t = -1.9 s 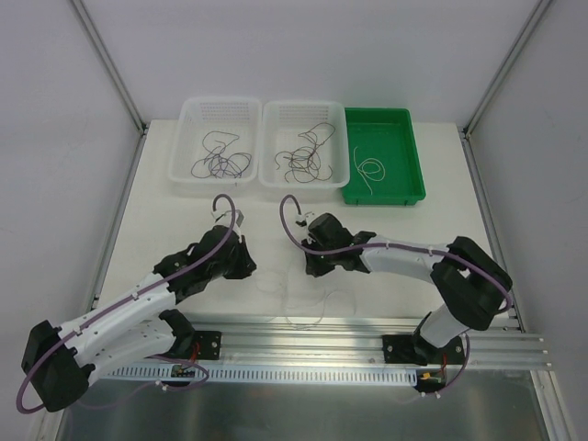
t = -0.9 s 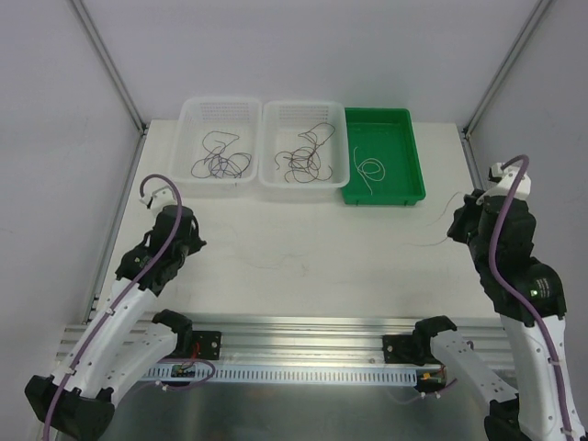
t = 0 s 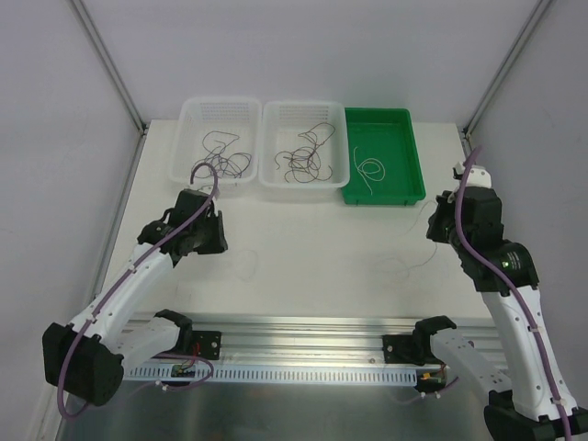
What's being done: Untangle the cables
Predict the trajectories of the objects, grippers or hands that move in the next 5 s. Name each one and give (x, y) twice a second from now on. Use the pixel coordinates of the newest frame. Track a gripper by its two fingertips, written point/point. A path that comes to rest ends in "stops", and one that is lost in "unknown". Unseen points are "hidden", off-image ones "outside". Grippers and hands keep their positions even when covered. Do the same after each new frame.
thin white cable: (415, 244) (412, 195) (401, 154) (395, 162) (389, 169) stops
thin white cable: (233, 263) (237, 261) (237, 261) (237, 261) (237, 261) (237, 261) (237, 261) (238, 262) (241, 264) (249, 265) (275, 273)
robot's left gripper: (222, 245)/(227, 245) (205, 240)/(237, 240) (189, 237)/(224, 235) (189, 238)/(223, 235) (189, 238)/(223, 235) (177, 235)/(212, 230) (167, 238)/(203, 229) (206, 261)/(238, 255) (214, 269)/(243, 265) (242, 263)/(243, 263) (269, 268)/(270, 269)
robot's right gripper: (432, 218)/(432, 218) (433, 160)/(433, 160) (436, 75)/(436, 75) (412, 87)/(412, 87) (379, 150)/(401, 153) (359, 155)/(390, 154) (289, 237)/(316, 221) (300, 263)/(328, 247) (316, 268)/(345, 254) (321, 271)/(350, 257) (313, 272)/(339, 257)

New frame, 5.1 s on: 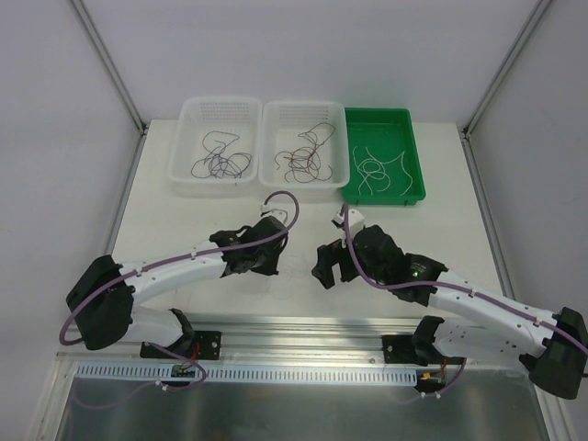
thin white cable: (281, 275) (298, 275) (322, 246) (346, 217) (372, 187) (398, 147) (378, 144) (369, 155) stops
robot's left gripper: (274, 267)/(275, 267) (290, 265)/(290, 266) (292, 259)/(292, 260) (274, 250)/(295, 259) (226, 204)/(258, 206) (189, 234)/(223, 231) (184, 232)/(218, 228) (182, 231)/(217, 227) (157, 235)/(192, 225) (144, 245)/(179, 235) (150, 254)/(183, 243)
robot's right gripper: (313, 271)/(338, 255) (307, 269)/(325, 252) (309, 265)/(311, 263) (335, 246)/(335, 246) (381, 190)/(381, 190) (417, 124)/(417, 124) (390, 126)/(395, 127) (380, 138)/(407, 147) (449, 153)/(486, 169) (465, 240)/(505, 254) (449, 256)/(488, 267)

